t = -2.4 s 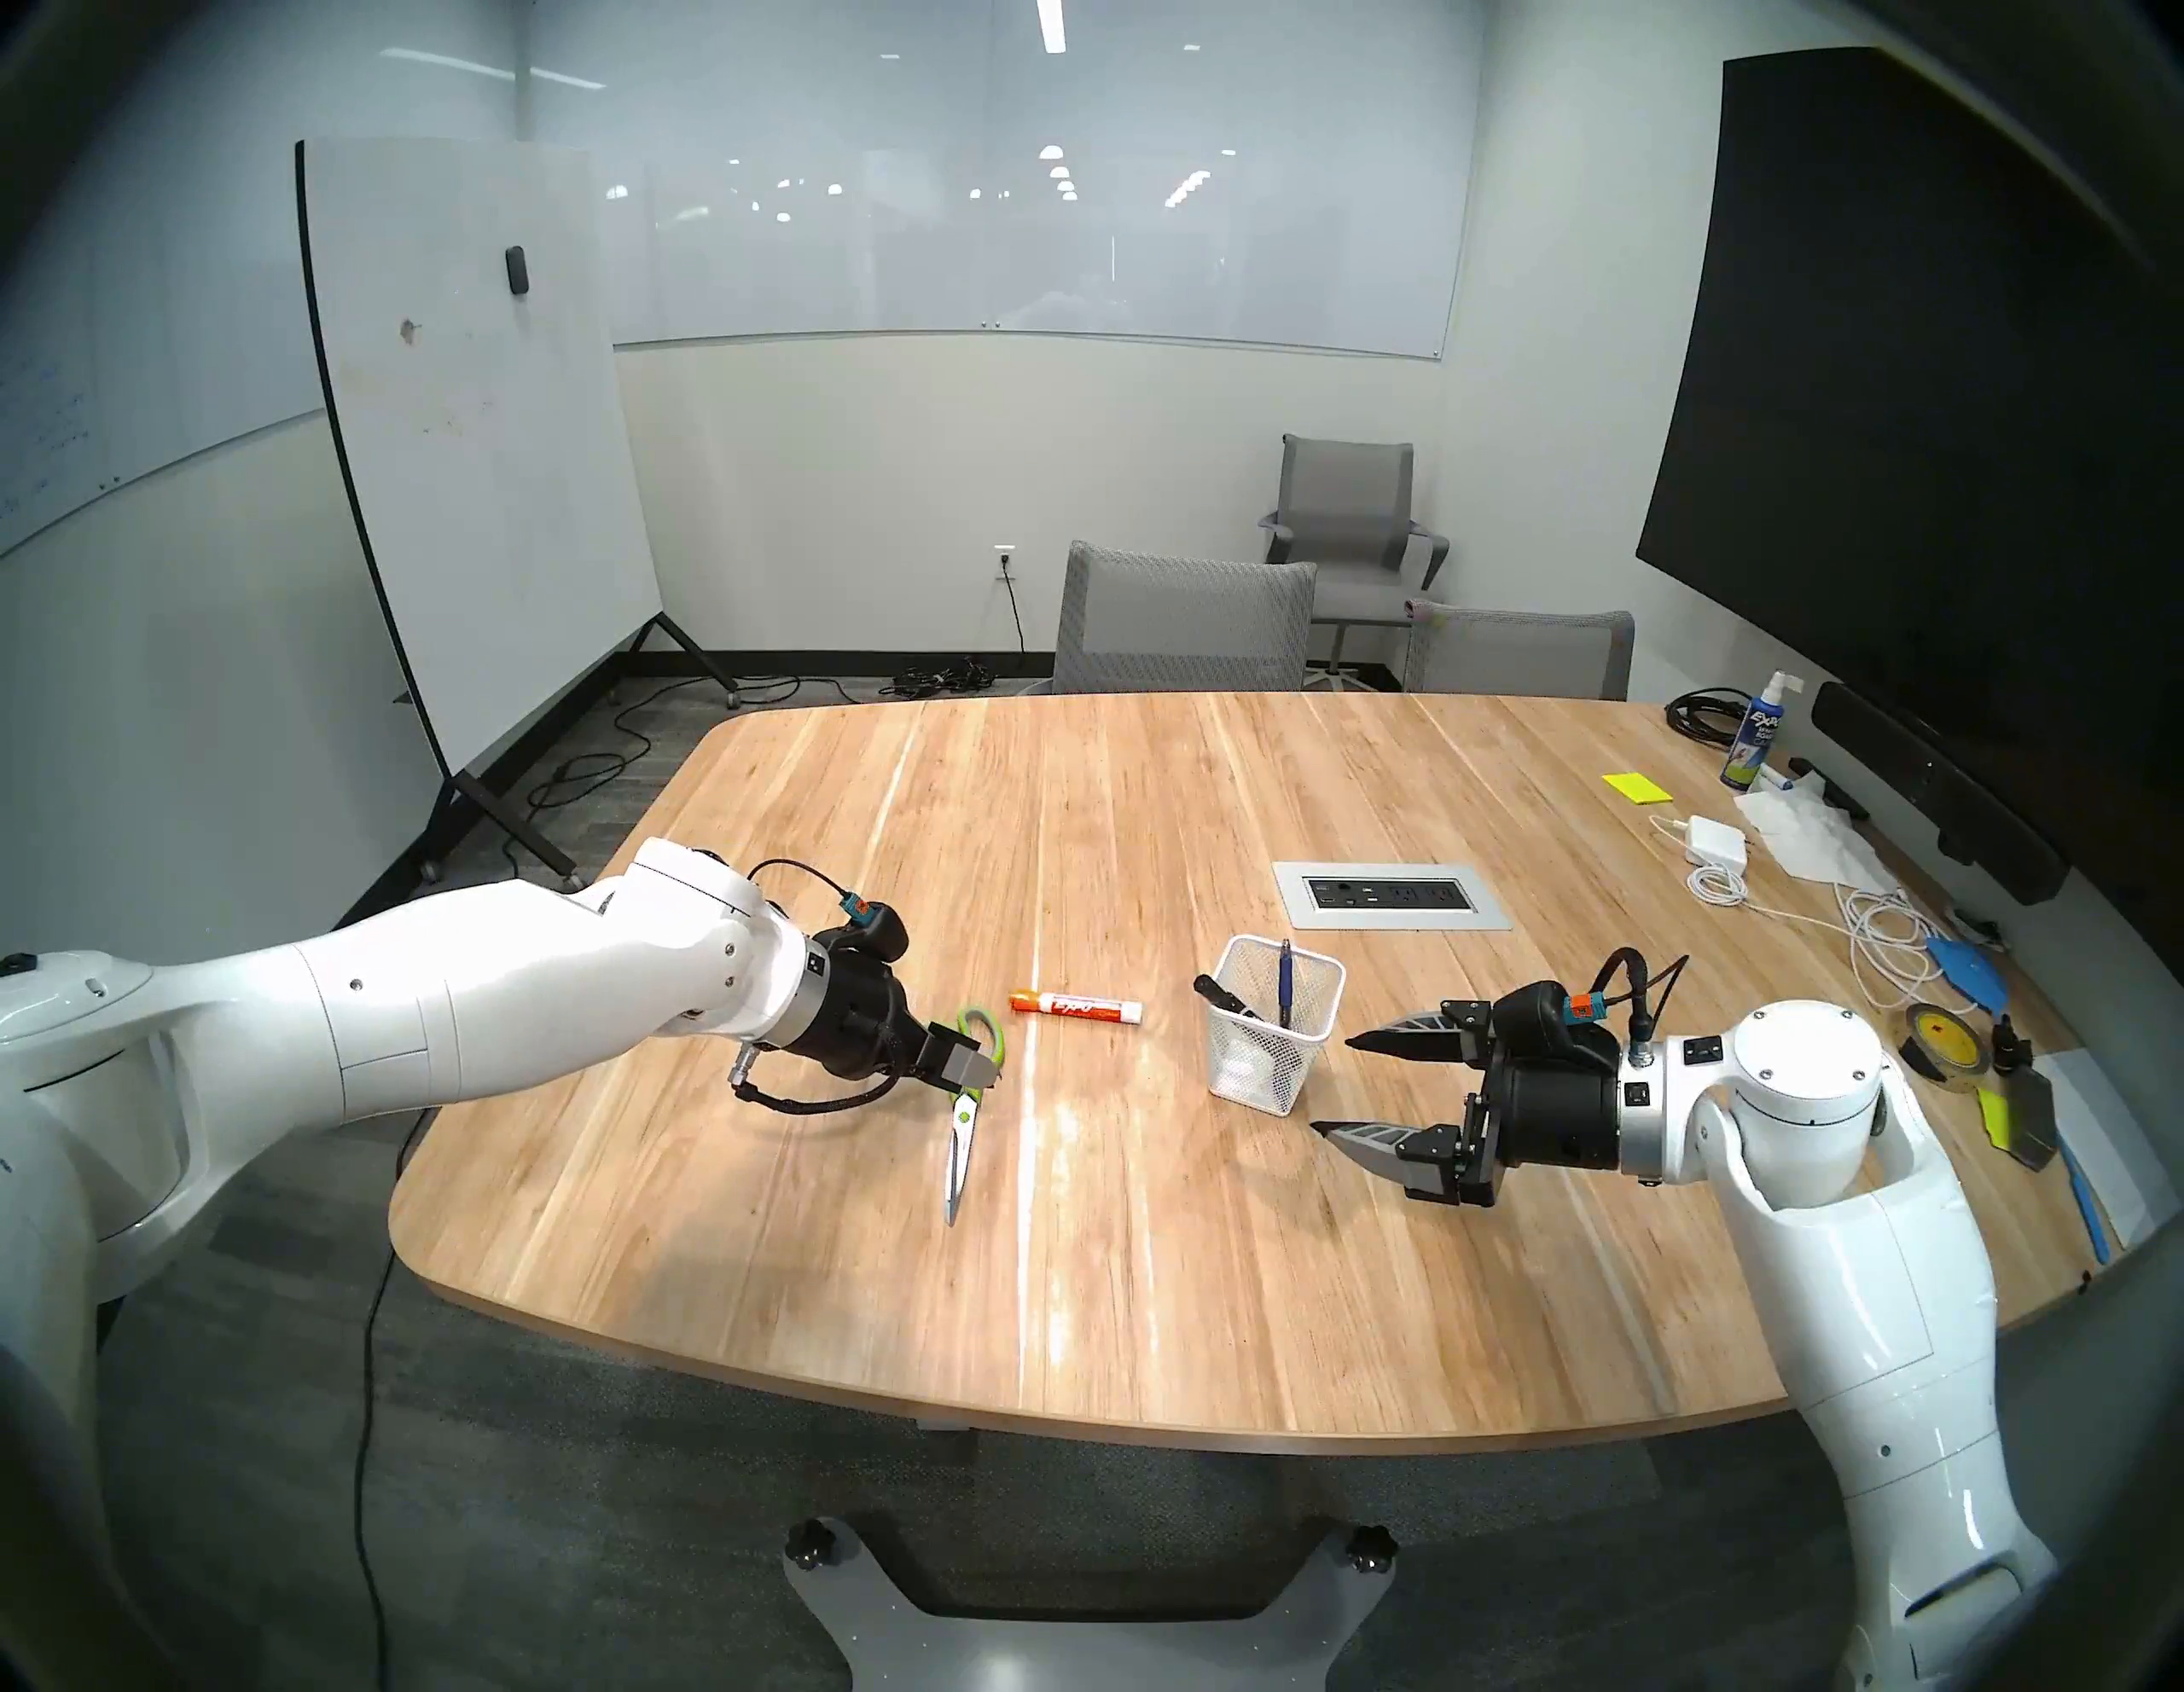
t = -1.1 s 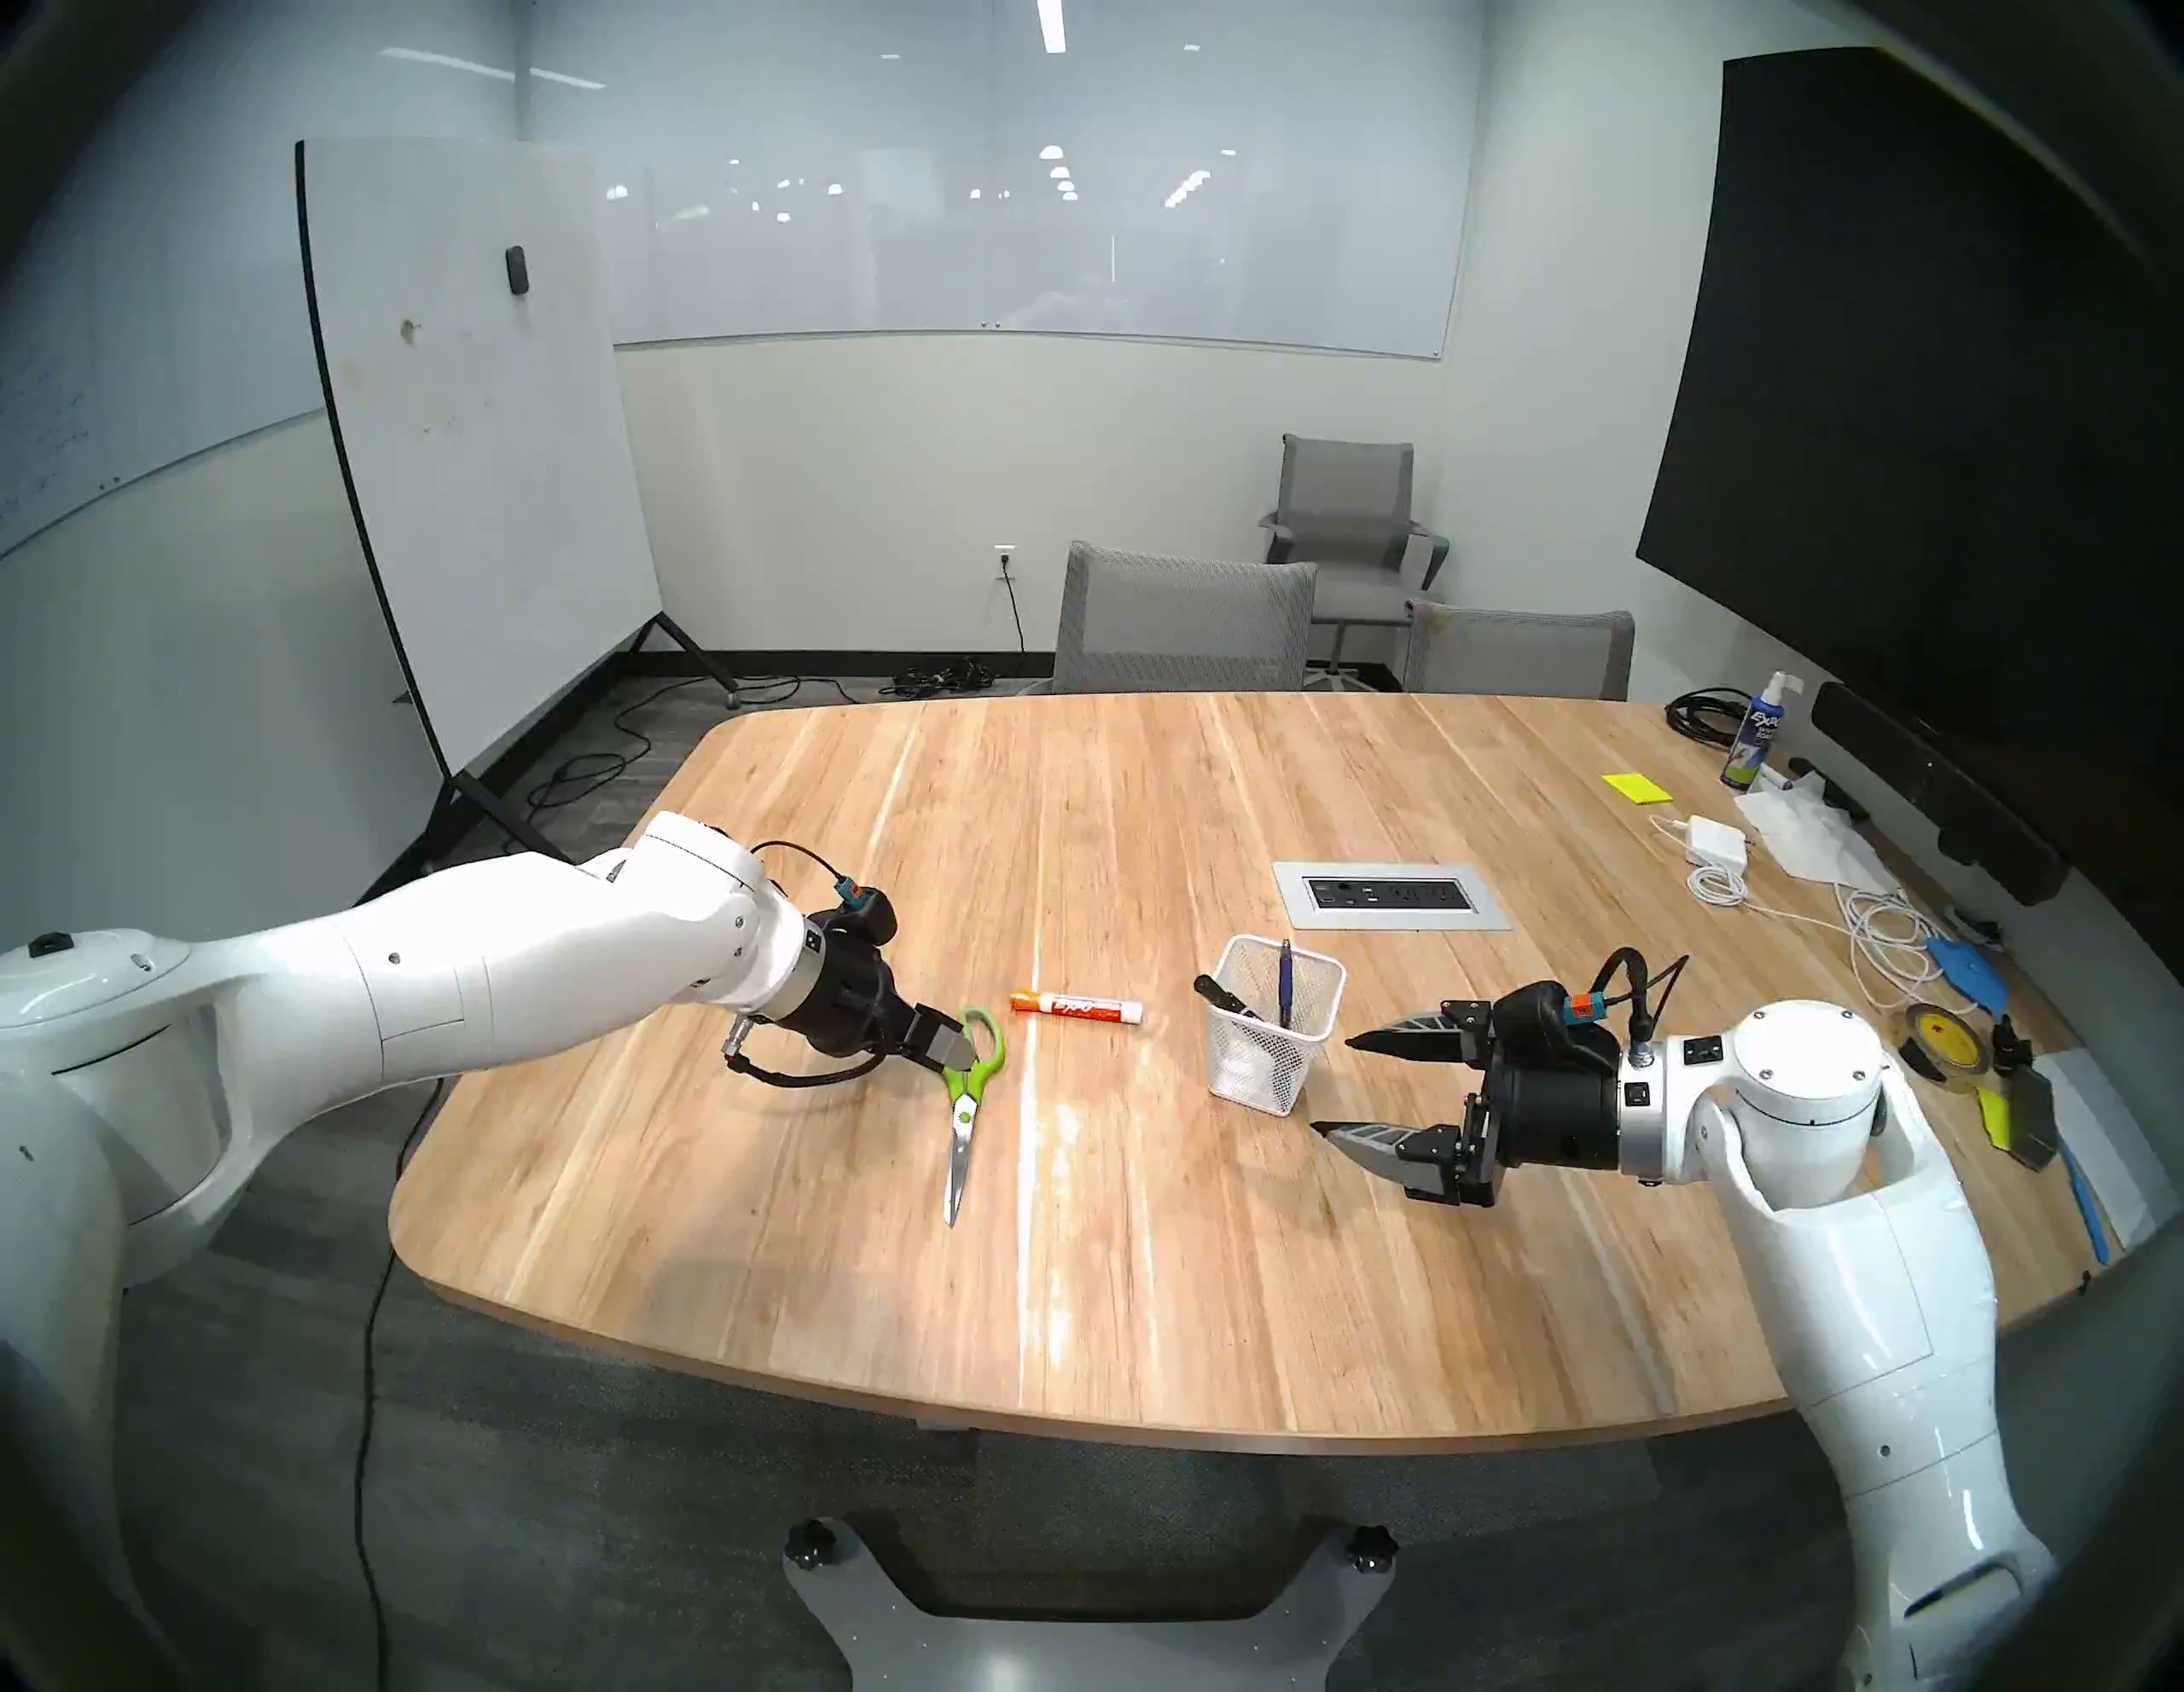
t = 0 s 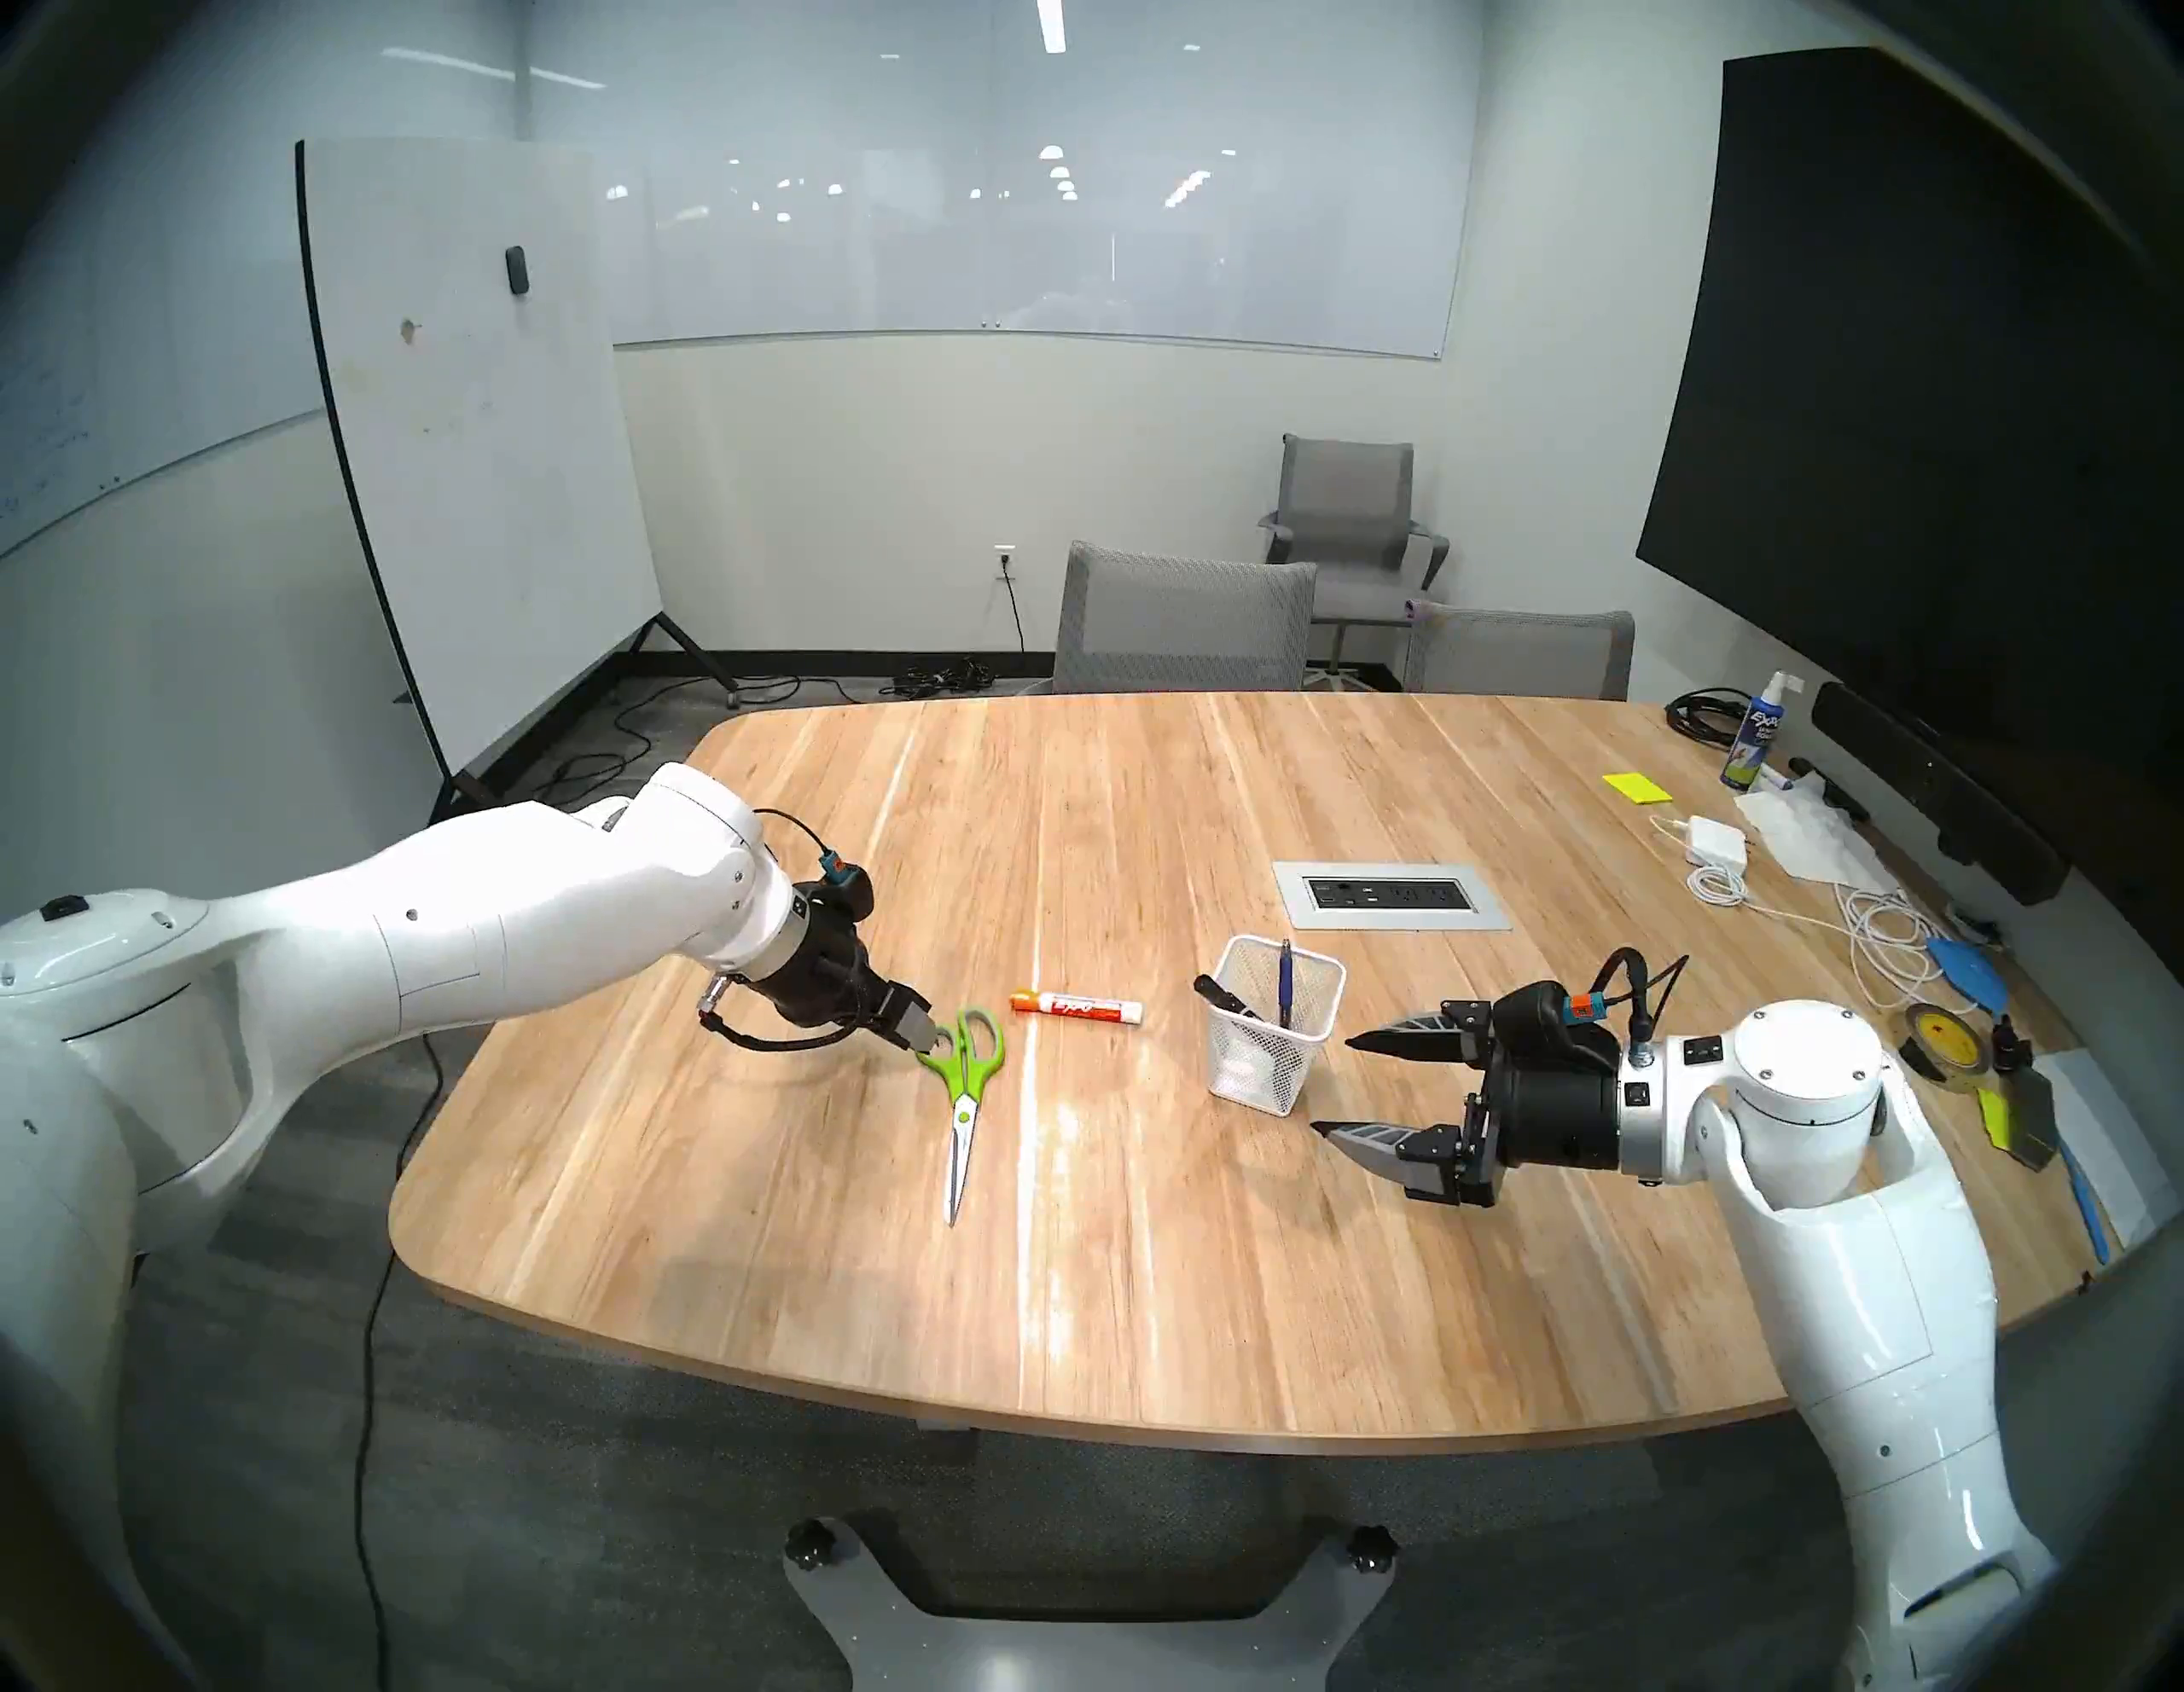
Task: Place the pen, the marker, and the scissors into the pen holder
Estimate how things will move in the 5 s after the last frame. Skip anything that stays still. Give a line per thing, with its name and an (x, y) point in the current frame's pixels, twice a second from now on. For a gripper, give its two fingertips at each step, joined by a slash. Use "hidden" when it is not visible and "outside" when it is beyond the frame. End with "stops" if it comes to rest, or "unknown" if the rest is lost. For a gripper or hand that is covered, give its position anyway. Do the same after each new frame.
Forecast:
robot's left gripper: (867, 1015)/(932, 1041) (874, 1009)/(939, 1036) (875, 1011)/(939, 1040) (871, 1021)/(935, 1053) (893, 999)/(956, 1031) (885, 985)/(949, 1014) (886, 983)/(950, 1012) (890, 994)/(953, 1024) (891, 1003)/(953, 1033) (897, 1008)/(958, 1038) (922, 1022)/(964, 1042)

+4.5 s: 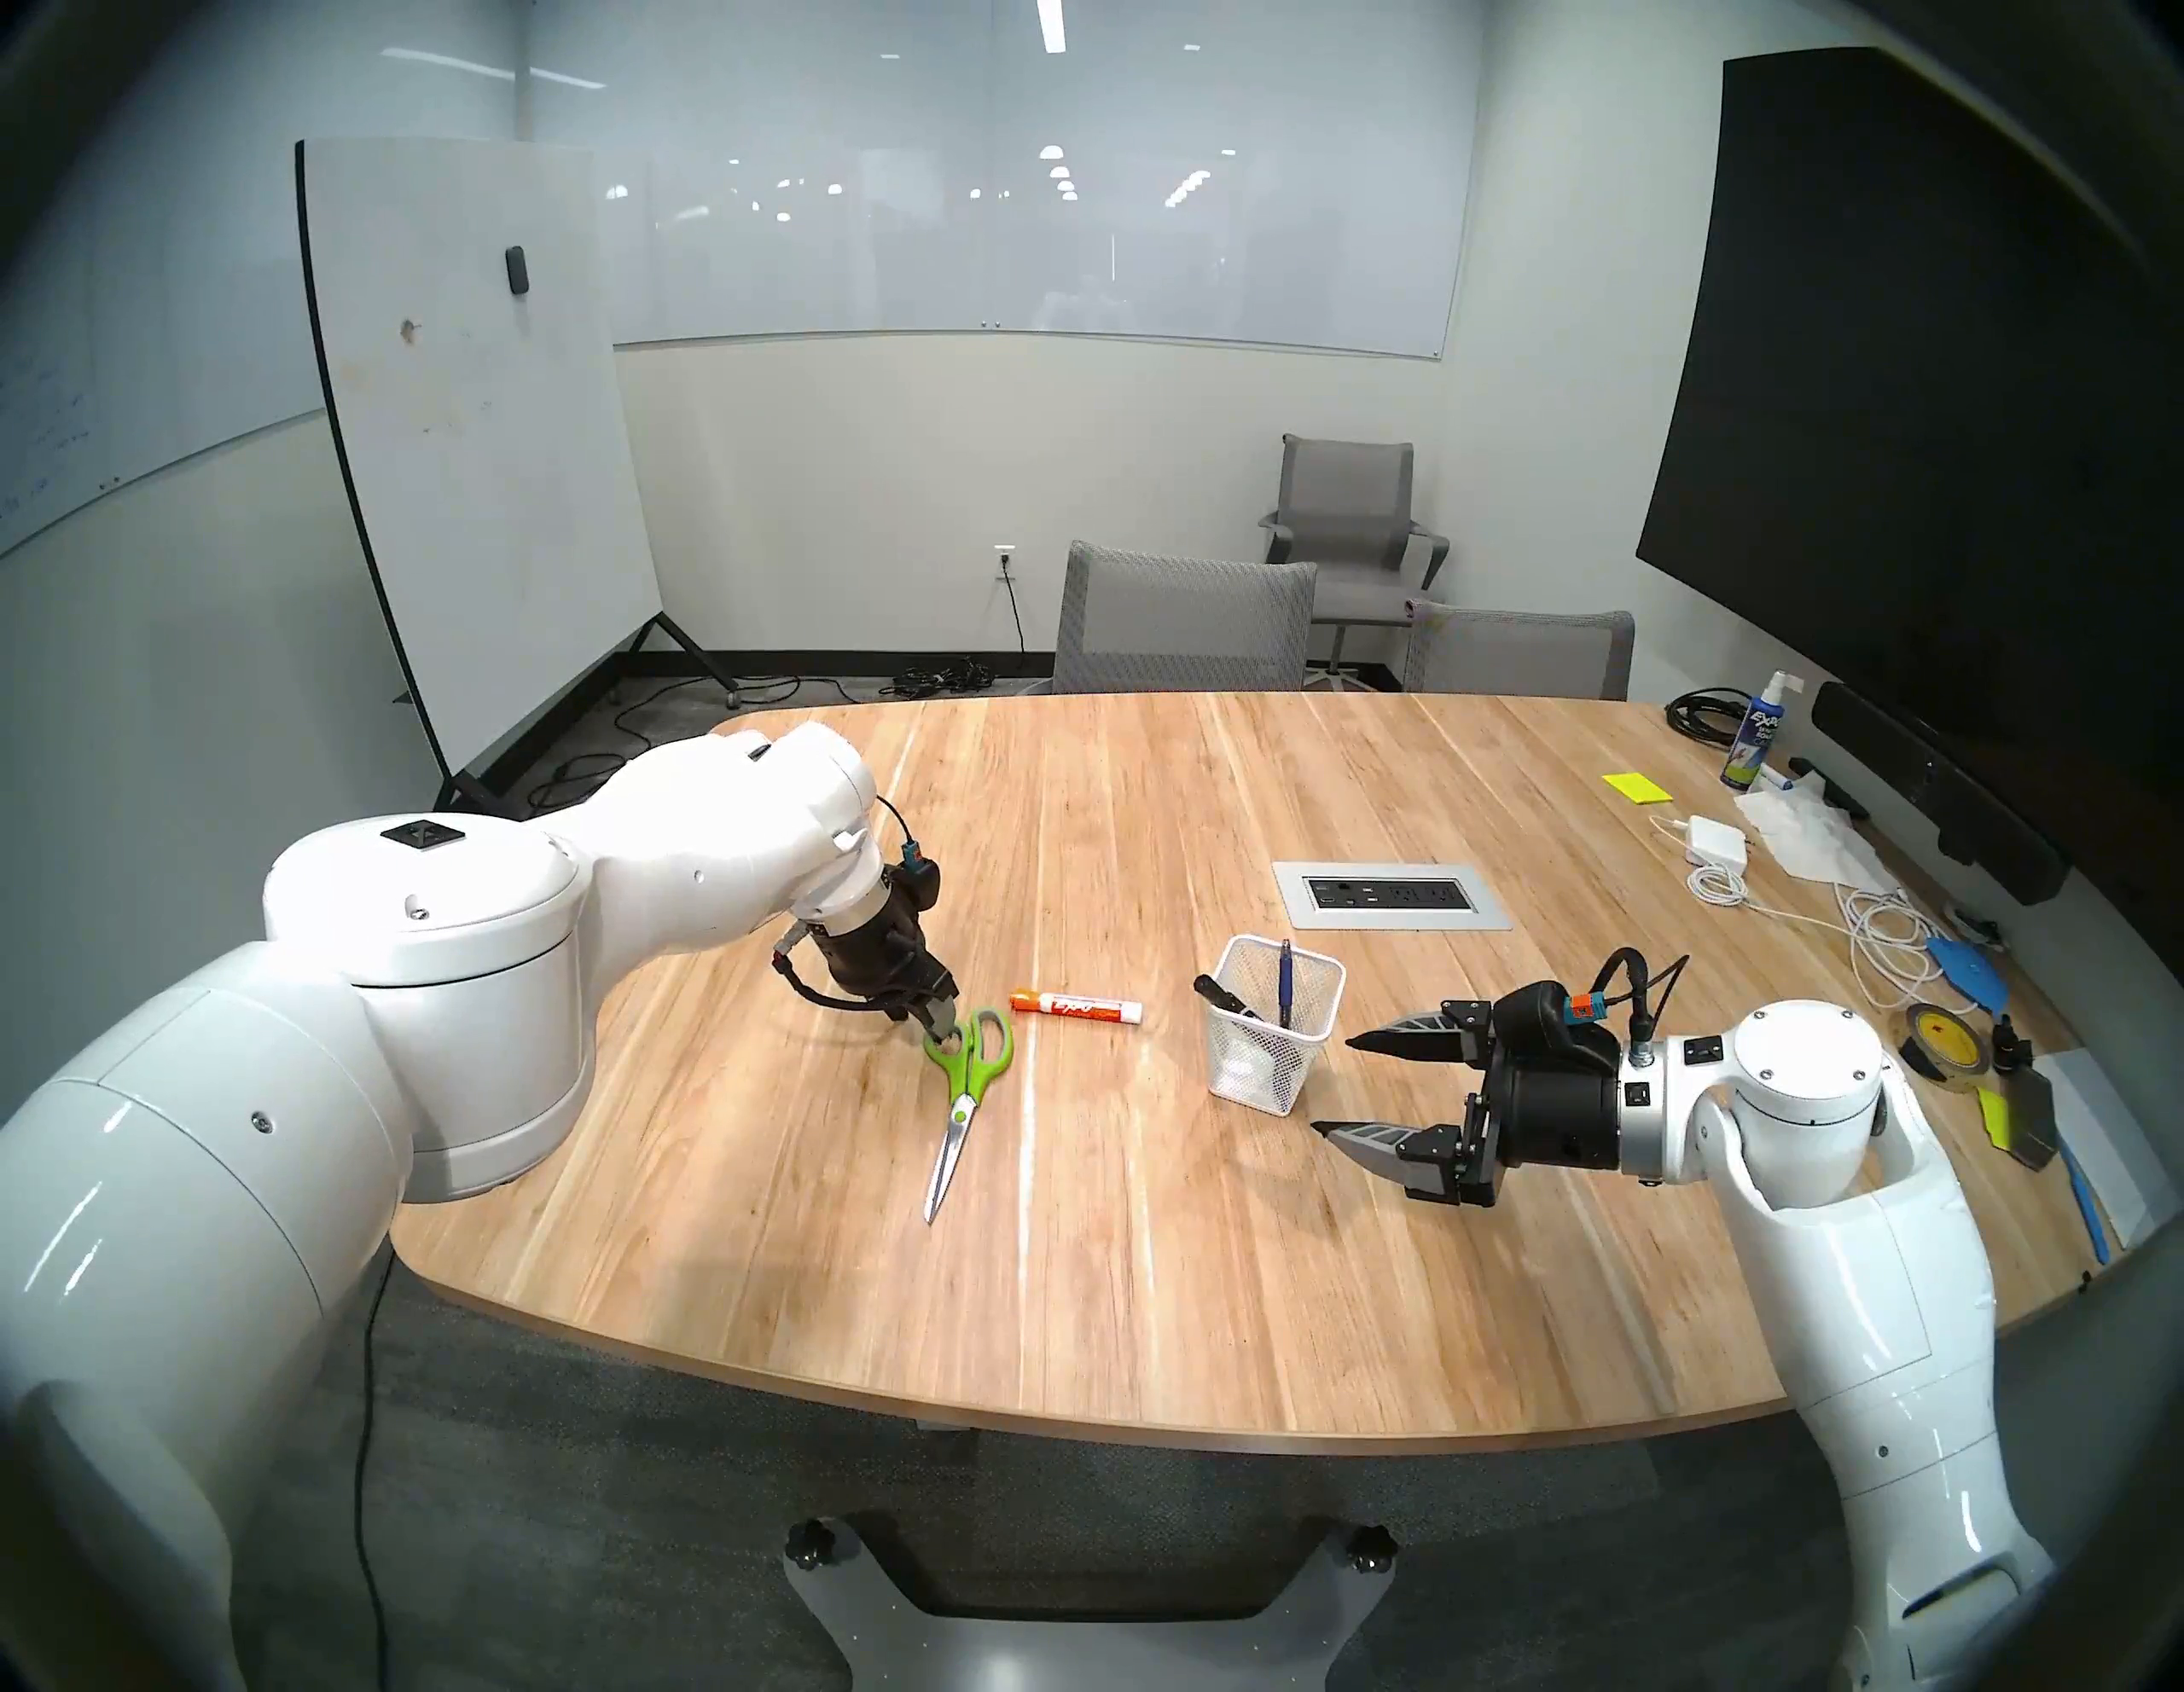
green-handled scissors: (962, 1092) (962, 1092) (966, 1095) (970, 1101) (982, 1095) (1032, 1044) (1082, 993) (1128, 944) (1174, 895) (1216, 854) (1239, 843)
robot's left gripper: (897, 1008)/(958, 1038) (922, 1022)/(964, 1042) (931, 1029)/(955, 1041) (940, 1036)/(948, 1040) (965, 1031)/(972, 1035) (997, 972)/(1003, 977) (1054, 909)/(1061, 914) (1097, 860)/(1104, 865) (1145, 803)/(1152, 809) (1199, 760)/(1206, 766) (1241, 719)/(1249, 725)

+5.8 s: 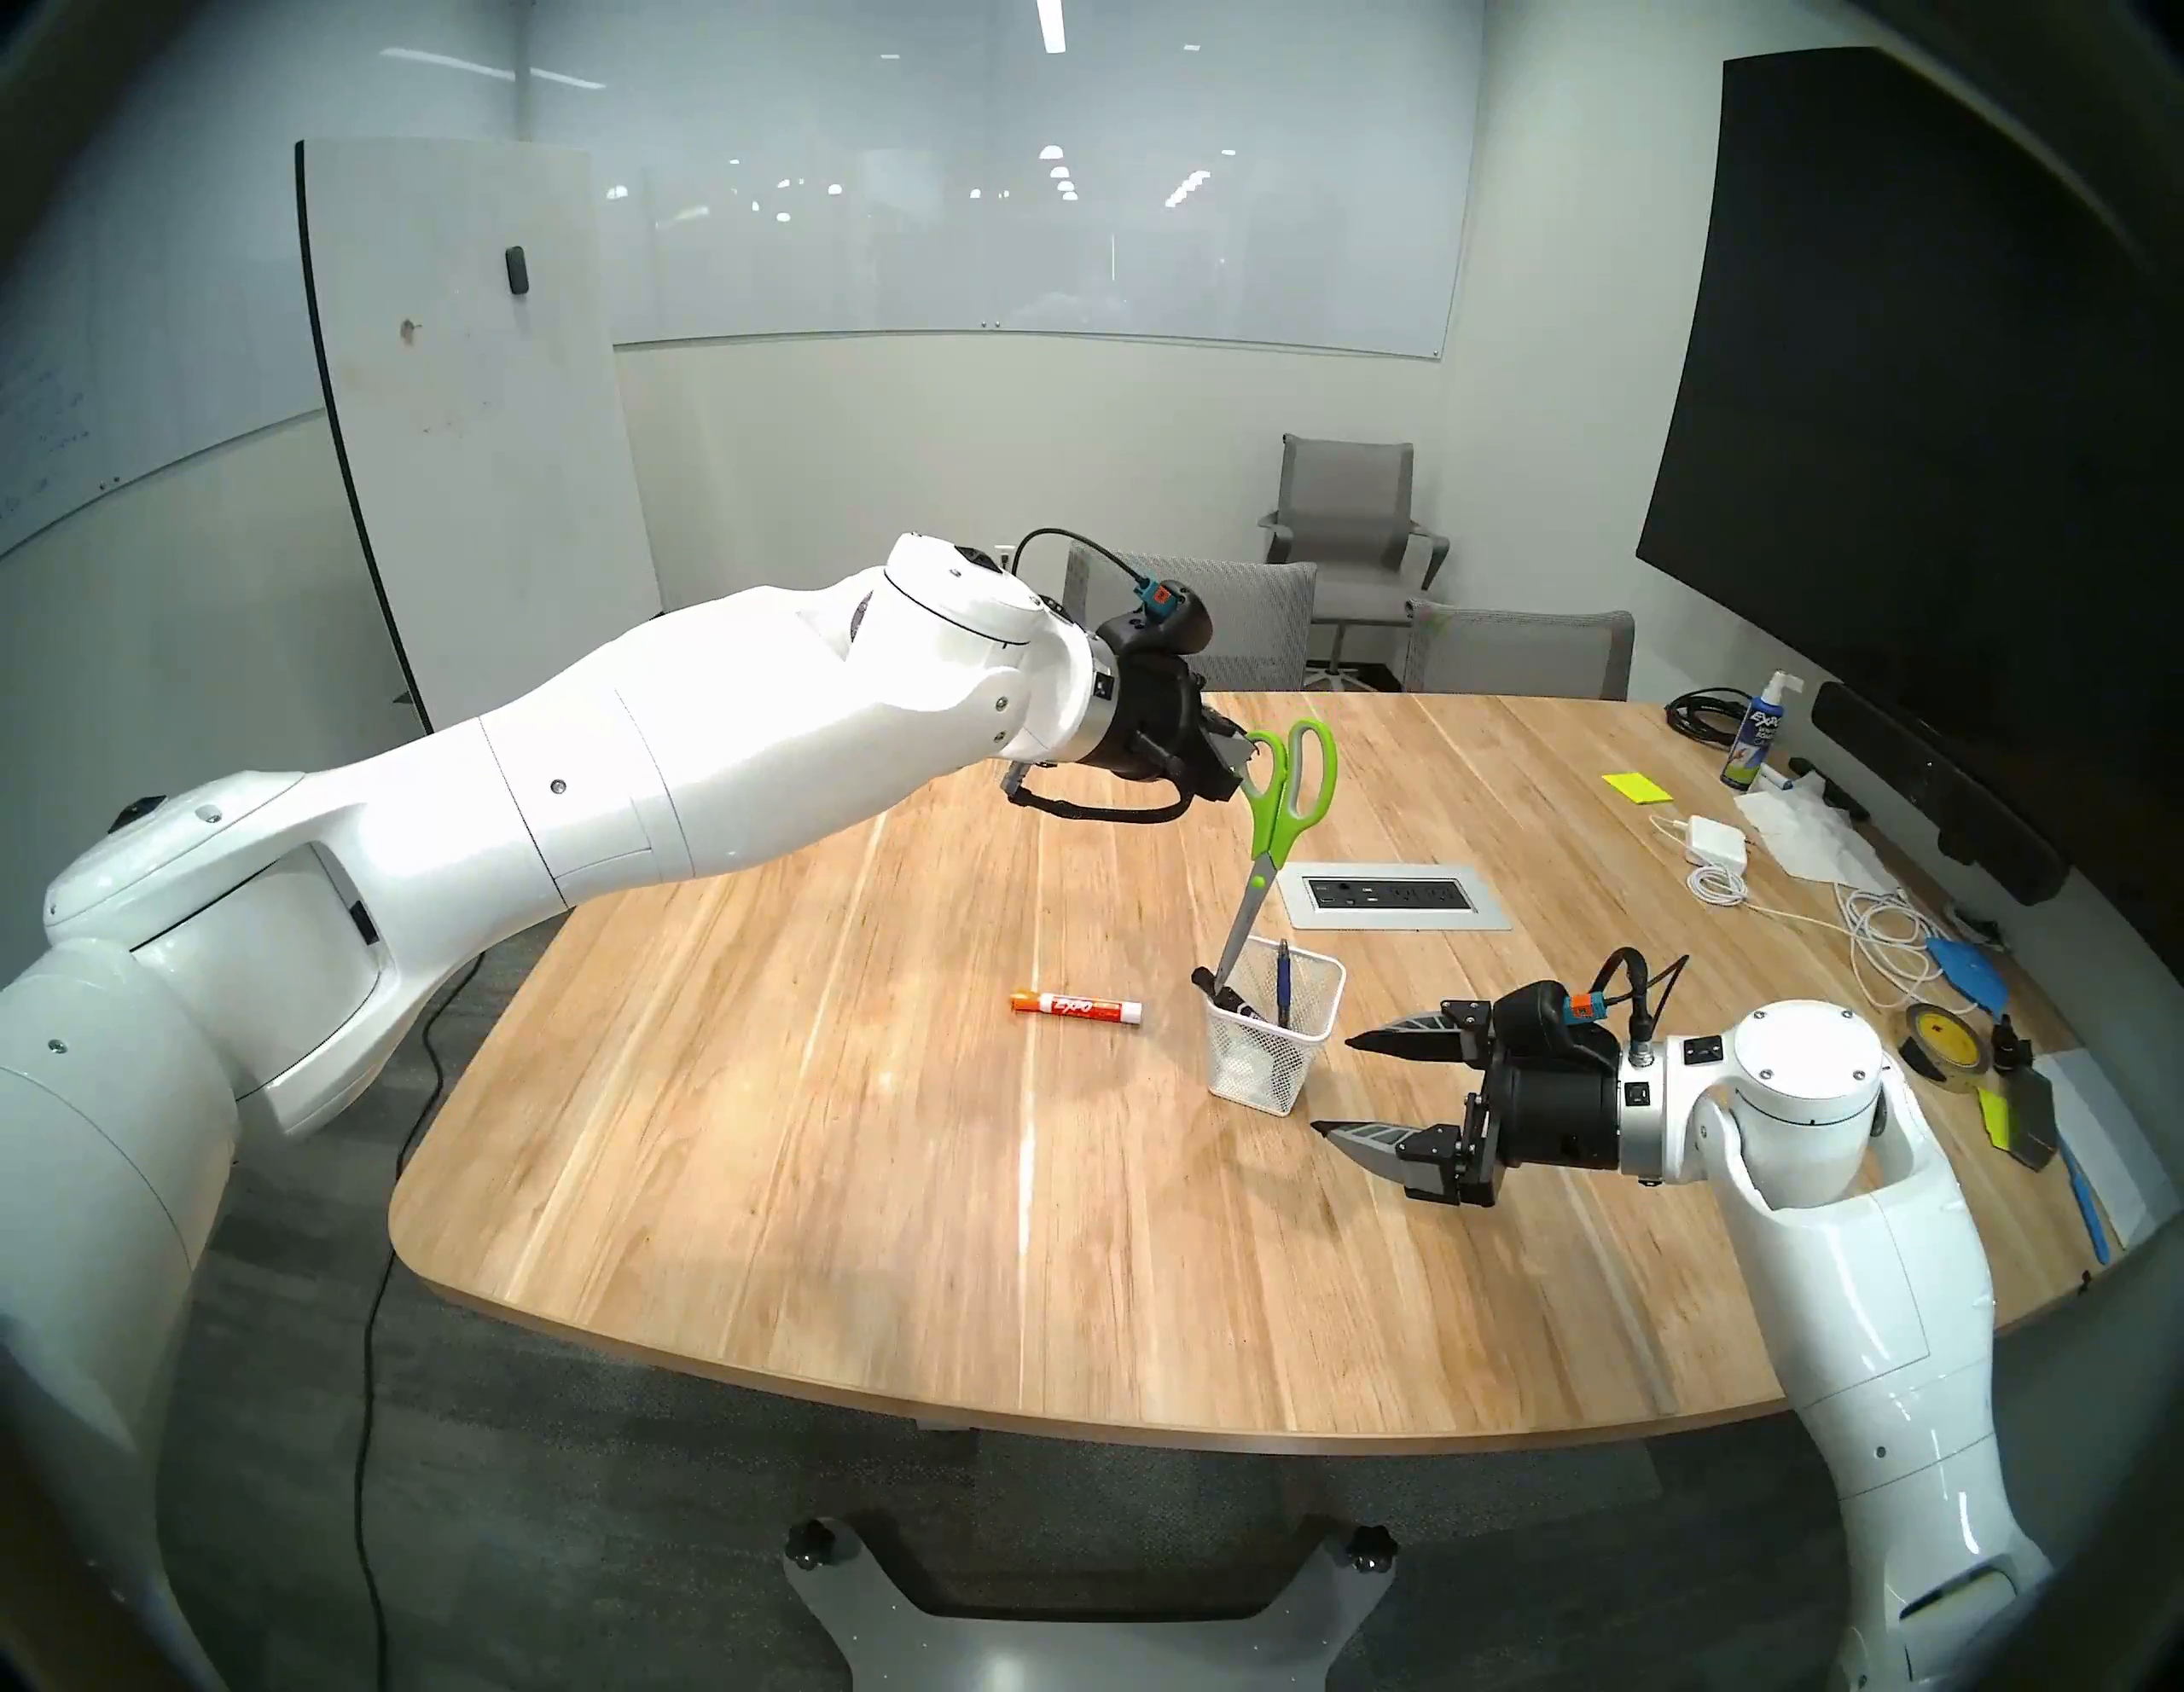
green-handled scissors: (1276, 826) (1308, 819) (1324, 823) (1314, 841) (1304, 859) (1300, 887) (1300, 921) (1307, 935) (1310, 952) (1318, 966) (1321, 970)
robot's left gripper: (1251, 735)/(1259, 742) (1289, 723)/(1297, 731) (1294, 722)/(1302, 728) (1264, 745)/(1271, 751) (1272, 766)/(1279, 772) (1278, 800)/(1285, 807) (1279, 832)/(1286, 840) (1286, 847)/(1292, 855) (1292, 862)/(1299, 870) (1301, 880)/(1308, 887) (1305, 885)/(1311, 893)

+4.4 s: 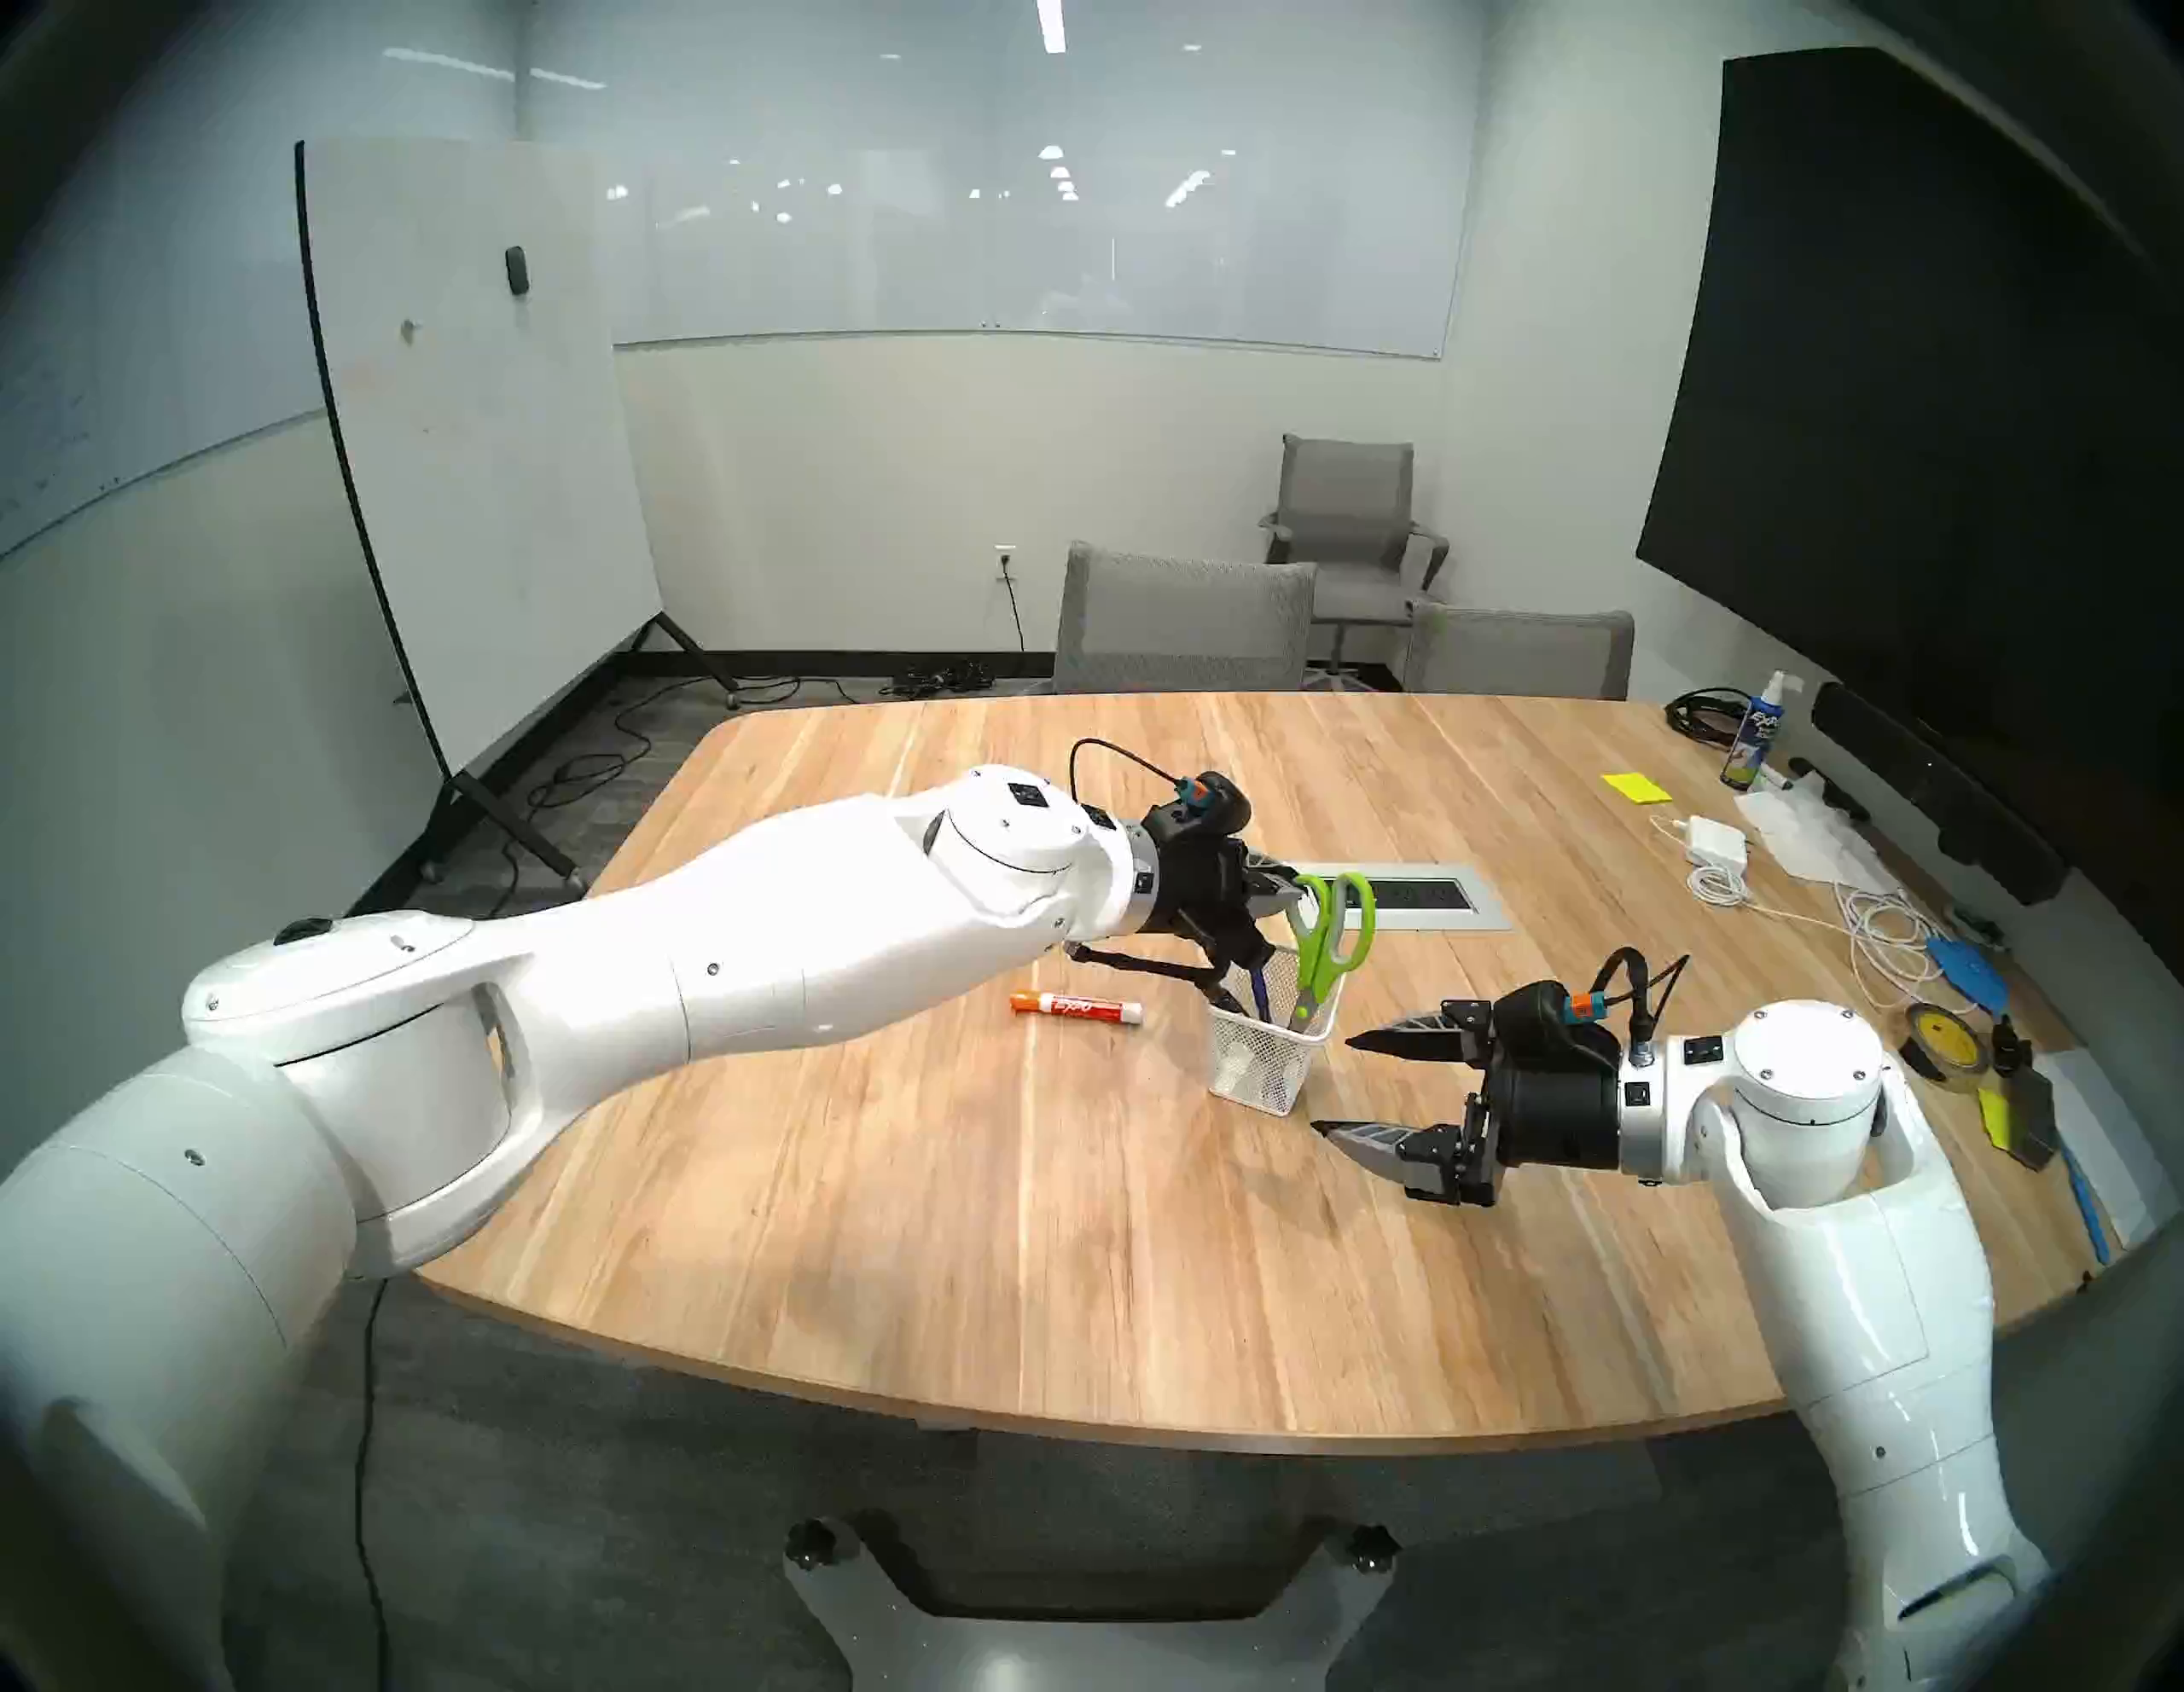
robot's left gripper: (1301, 877)/(1307, 885) (1304, 884)/(1311, 892) (1302, 890)/(1313, 902) (1288, 891)/(1302, 907) (1276, 892)/(1290, 908) (1301, 895)/(1322, 919) (1324, 892)/(1357, 932) (1298, 904)/(1332, 946) (1241, 883)/(1277, 928) (1134, 885)/(1171, 936) (1080, 898)/(1115, 950)

